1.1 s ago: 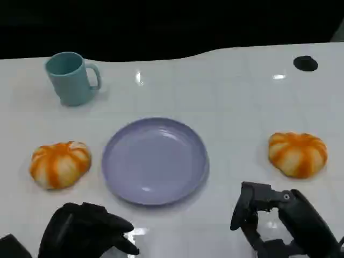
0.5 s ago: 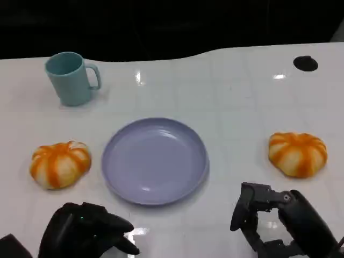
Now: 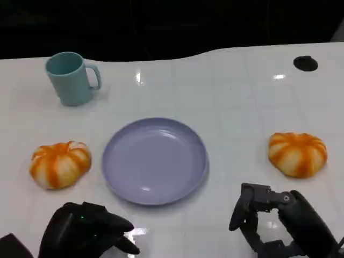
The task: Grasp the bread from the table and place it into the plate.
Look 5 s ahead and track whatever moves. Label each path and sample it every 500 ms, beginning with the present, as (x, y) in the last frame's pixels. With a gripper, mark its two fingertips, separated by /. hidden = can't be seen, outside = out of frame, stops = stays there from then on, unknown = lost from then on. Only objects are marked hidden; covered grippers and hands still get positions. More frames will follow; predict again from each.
round orange-striped bread: (297, 155) (297, 155) (297, 155) (297, 155) (297, 155) (297, 155) (293, 152) (281, 144) (264, 134) (219, 134) (181, 141)
right gripper: (239, 223)/(231, 230) (236, 210)/(220, 200) (253, 192)/(232, 161) (270, 181)/(248, 141) (283, 178)/(262, 136) (296, 180)/(283, 146) (288, 174)/(276, 139) (275, 166)/(264, 133) (259, 157)/(249, 126) (216, 160)/(205, 129) (180, 167)/(165, 136)

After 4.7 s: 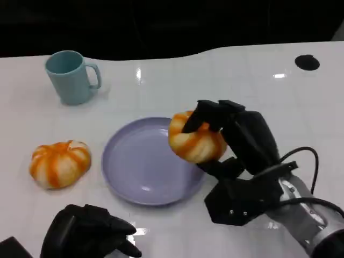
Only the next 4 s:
round orange-striped bread: (198, 137) (169, 144) (159, 156) (149, 169) (142, 176) stops
right gripper: (196, 163)/(183, 132) (169, 169)/(154, 139) (172, 175)/(155, 133) (175, 181)/(157, 127) (189, 190)/(171, 141) (218, 202)/(204, 186) (238, 216)/(228, 221) (243, 225)/(236, 232) (246, 223)/(238, 231)

